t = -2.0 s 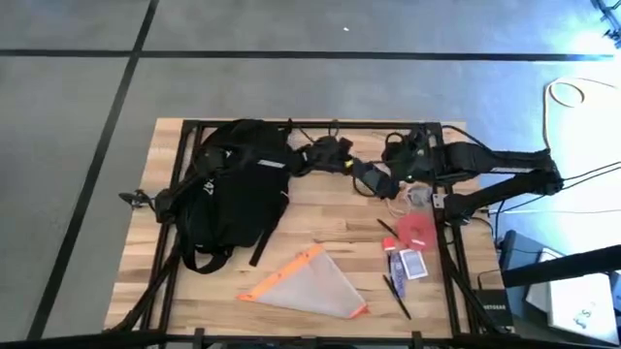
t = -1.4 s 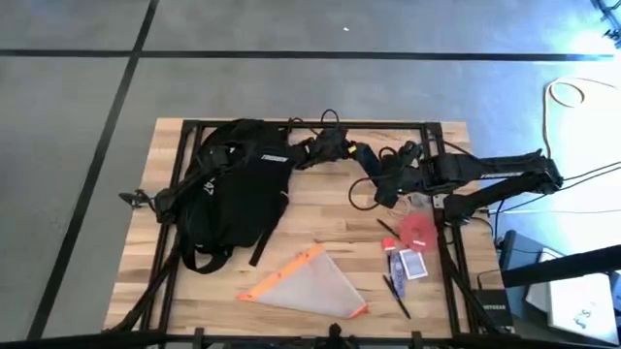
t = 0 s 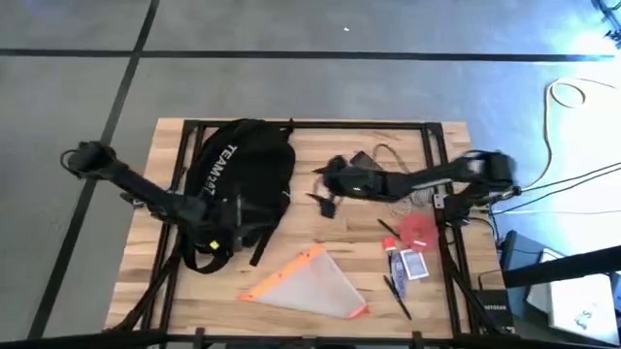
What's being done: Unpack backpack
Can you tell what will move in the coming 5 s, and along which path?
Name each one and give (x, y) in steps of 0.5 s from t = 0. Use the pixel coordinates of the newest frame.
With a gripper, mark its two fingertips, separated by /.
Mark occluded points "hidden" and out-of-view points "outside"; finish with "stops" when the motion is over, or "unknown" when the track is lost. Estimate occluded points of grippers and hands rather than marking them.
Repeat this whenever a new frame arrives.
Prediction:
black backpack: (238, 188) (239, 188) (243, 187) (247, 186) (247, 187) (249, 188) (264, 190) (291, 188) (299, 188) stops
left gripper: (275, 210)/(272, 226) (243, 237)/(249, 252) (244, 230)/(248, 244) (244, 224)/(246, 237) (243, 224)/(245, 236) (241, 223)/(244, 236) (238, 219)/(243, 231) (237, 204)/(244, 217) (250, 194)/(255, 206) (266, 185)/(269, 197) (278, 182)/(279, 193)
right gripper: (312, 172)/(306, 194) (266, 182)/(262, 201) (303, 179)/(300, 195) (325, 180)/(323, 193) (286, 196)/(286, 209) (268, 208)/(269, 216) (285, 209)/(286, 213) (311, 210)/(312, 215) (322, 203)/(323, 211) (327, 193)/(330, 205) (313, 176)/(315, 192)

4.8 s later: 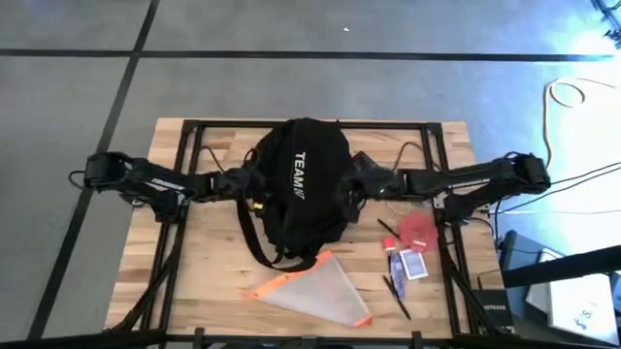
left gripper: (276, 180)/(277, 192) (282, 185)/(282, 194) (281, 194)/(281, 198) stops
right gripper: (331, 187)/(334, 202) (286, 159)/(287, 178) (275, 149)/(276, 167) (275, 148)/(276, 164) (276, 147)/(276, 162) (274, 153)/(274, 167) (270, 165)/(271, 178) (266, 176)/(269, 189) (266, 172)/(269, 183) (266, 167)/(269, 177) (266, 166)/(270, 173)

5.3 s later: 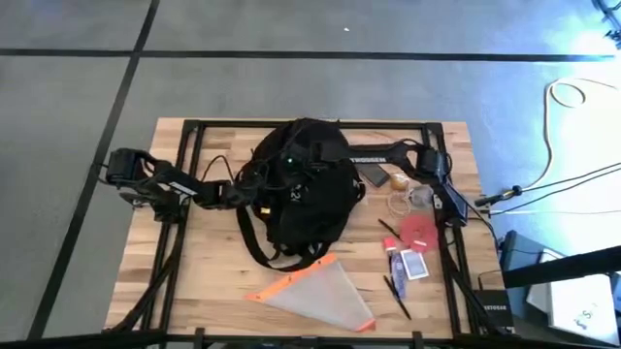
black backpack: (307, 187) (307, 187) (307, 187) (309, 189) (310, 190) (312, 190) (313, 191) (314, 194) (314, 196) (315, 203) (315, 203)
mesh pouch with orange zipper: (317, 295) (317, 295) (317, 295) (317, 295) (317, 295) (317, 295) (317, 295) (318, 296) (318, 299) (320, 307) (320, 307)
left gripper: (280, 190)/(280, 194) (280, 190)/(280, 194) (280, 190)/(280, 194) (281, 194)/(281, 198) (281, 198)/(281, 202) (282, 201)/(282, 205) (282, 203)/(282, 207) (282, 205)/(282, 209) (282, 207)/(282, 211) (280, 214)/(280, 218) (280, 214)/(280, 218)
right gripper: (267, 172)/(271, 178) (261, 179)/(264, 185) (262, 175)/(265, 181) (263, 175)/(266, 181) (265, 174)/(268, 180) (265, 179)/(268, 185) (266, 179)/(269, 185) (265, 181)/(267, 187) (264, 183)/(266, 189) (264, 191)/(266, 196) (265, 192)/(267, 197)

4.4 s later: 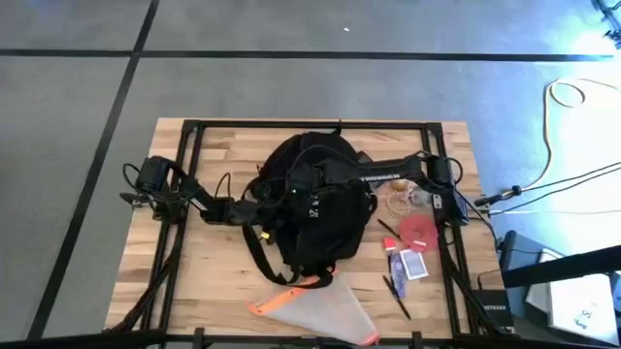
black backpack: (315, 203) (315, 203) (315, 203) (315, 202) (315, 202) (316, 204) (313, 195) (310, 185) (308, 176) (303, 170) (299, 164)
left gripper: (280, 214)/(280, 218) (280, 214)/(280, 218) (280, 213)/(280, 217) (279, 213)/(279, 217) (279, 211)/(279, 215) (280, 208)/(280, 212) (288, 189)/(288, 193) (295, 170)/(295, 174) (302, 151)/(303, 155) (300, 146)/(301, 150) (299, 141)/(300, 144)
right gripper: (264, 191)/(266, 196) (265, 192)/(267, 197) (266, 193)/(268, 197) (270, 191)/(272, 195) (278, 182)/(279, 186) (306, 172)/(308, 176) (300, 161)/(301, 165) (294, 150)/(295, 154) (288, 139)/(289, 143) (290, 152)/(291, 158) (291, 165)/(293, 172)

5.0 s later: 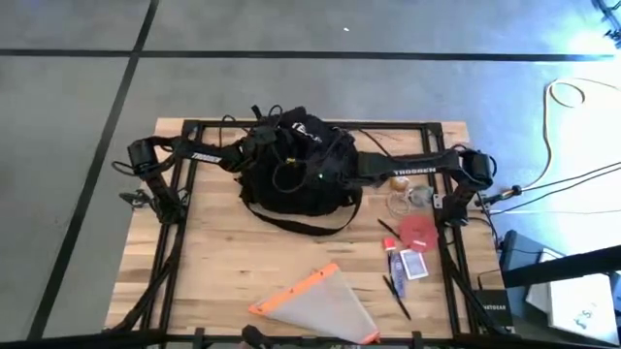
right gripper: (291, 165)/(293, 172) (291, 166)/(293, 172) (291, 168)/(292, 173) (291, 169)/(292, 174) (291, 168)/(292, 174) (289, 167)/(291, 174) (286, 168)/(288, 179) (284, 181)/(284, 198) (331, 195)/(325, 219) (344, 206)/(340, 226) (344, 206)/(340, 226)

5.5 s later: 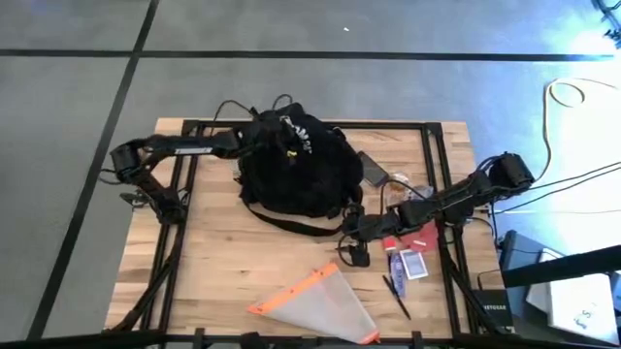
black backpack: (300, 164) (296, 172) (296, 172) (298, 164) (292, 158) stops
mesh pouch with orange zipper: (320, 307) (320, 307) (320, 307) (320, 307) (320, 307) (320, 307) (320, 307) (320, 307) (321, 305) (331, 300) (338, 257)
left gripper: (298, 139)/(299, 142) (288, 149)/(288, 154) (287, 152)/(287, 157) (282, 162)/(278, 167) (277, 207)/(267, 209) (289, 240)/(269, 242) (297, 259)/(292, 285) (289, 293)/(289, 310) (287, 301)/(288, 305) (298, 275)/(297, 280) (302, 235)/(301, 239)
right gripper: (344, 207)/(340, 227) (343, 207)/(339, 220) (322, 200)/(321, 207) (324, 182)/(323, 189) (327, 165)/(326, 172) (326, 165)/(325, 175) (327, 172)/(325, 195) (335, 202)/(329, 231) (331, 221)/(333, 244) (331, 225)/(337, 246) (342, 220)/(347, 242)

